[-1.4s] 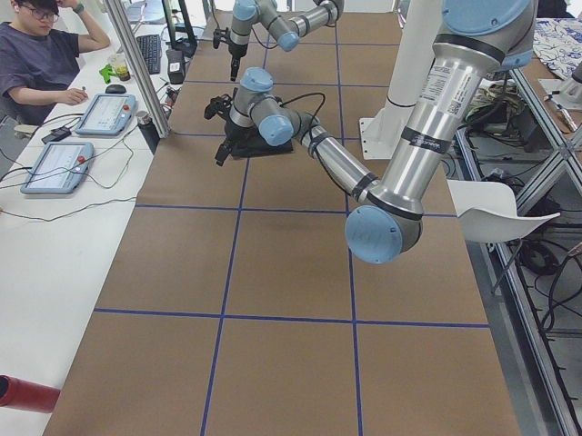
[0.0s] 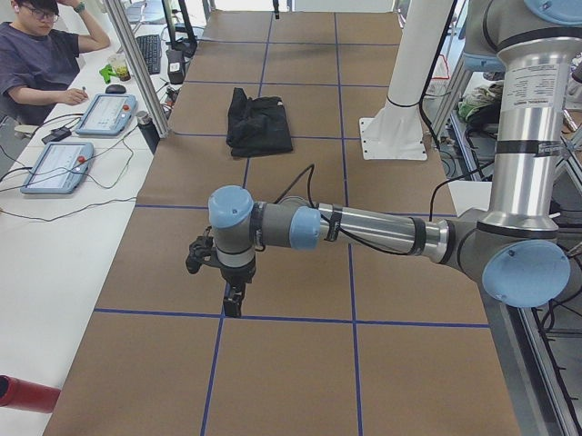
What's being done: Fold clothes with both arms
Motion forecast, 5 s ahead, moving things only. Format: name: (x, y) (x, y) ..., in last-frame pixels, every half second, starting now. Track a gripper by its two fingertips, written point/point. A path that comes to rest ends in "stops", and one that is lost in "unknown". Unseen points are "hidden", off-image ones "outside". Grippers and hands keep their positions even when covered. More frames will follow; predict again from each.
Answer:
robot's left gripper: (242, 318)/(251, 287) (265, 323)/(270, 289) (264, 317)/(270, 284) (260, 315)/(267, 283) (262, 319)/(269, 286) (265, 321)/(271, 288) (270, 327)/(276, 294) stops
robot's right gripper: (279, 19)/(279, 11) (285, 15)/(286, 8) (288, 15)/(289, 7) (292, 9)/(294, 2) (292, 9)/(293, 2) (292, 11)/(293, 3) stops

